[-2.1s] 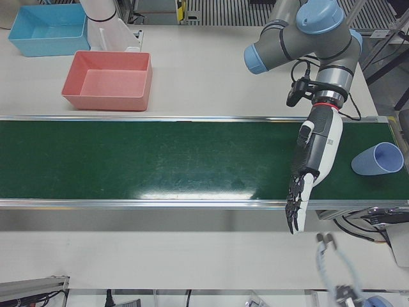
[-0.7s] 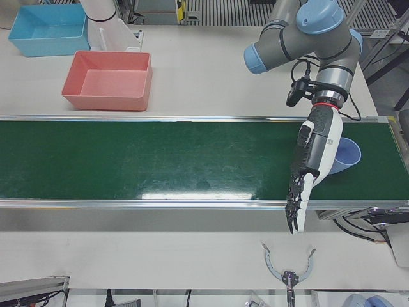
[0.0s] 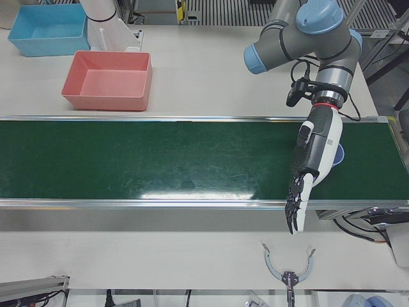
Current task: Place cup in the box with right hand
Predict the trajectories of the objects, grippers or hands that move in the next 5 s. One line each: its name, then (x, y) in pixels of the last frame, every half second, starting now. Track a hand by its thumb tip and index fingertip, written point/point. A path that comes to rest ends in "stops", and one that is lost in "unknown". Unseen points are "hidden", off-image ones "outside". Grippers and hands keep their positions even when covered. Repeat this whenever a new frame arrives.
blue plastic cup: (323, 155) (312, 155) (302, 155) (288, 155) (272, 155) (257, 155) (243, 155) (229, 155) (216, 155) (204, 155) (193, 154)

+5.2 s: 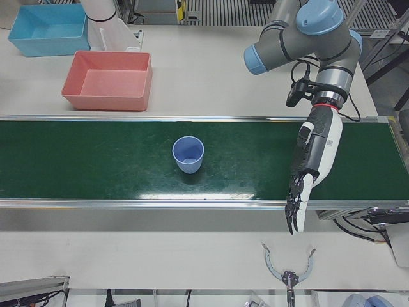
blue plastic cup: (189, 154) (172, 154) (156, 154) (143, 154) (132, 154) (119, 154) (107, 154) (93, 154) (78, 154) (65, 153) (52, 153)

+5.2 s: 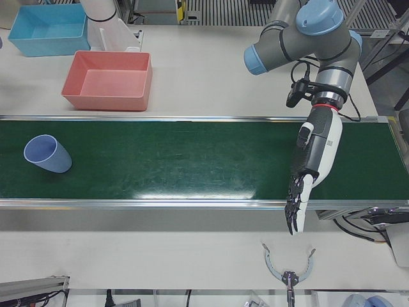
blue plastic cup: (47, 153) (35, 153) (23, 153) (12, 154) (7, 156) (1, 158) hidden hidden hidden hidden hidden

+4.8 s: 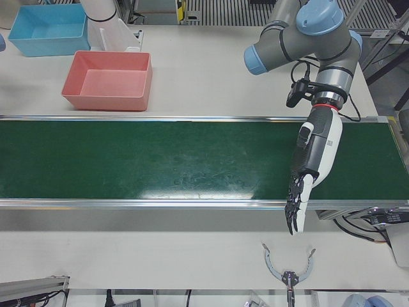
blue plastic cup: hidden hidden hidden (6, 56) (25, 50) (58, 39) (83, 47) (105, 64) (117, 74) stops
left robot hand: outside outside outside (23, 45)/(22, 73) (38, 34)/(42, 65) (67, 13)/(79, 51) (65, 14)/(78, 45) (51, 23)/(61, 41) (42, 29)/(51, 39) outside outside

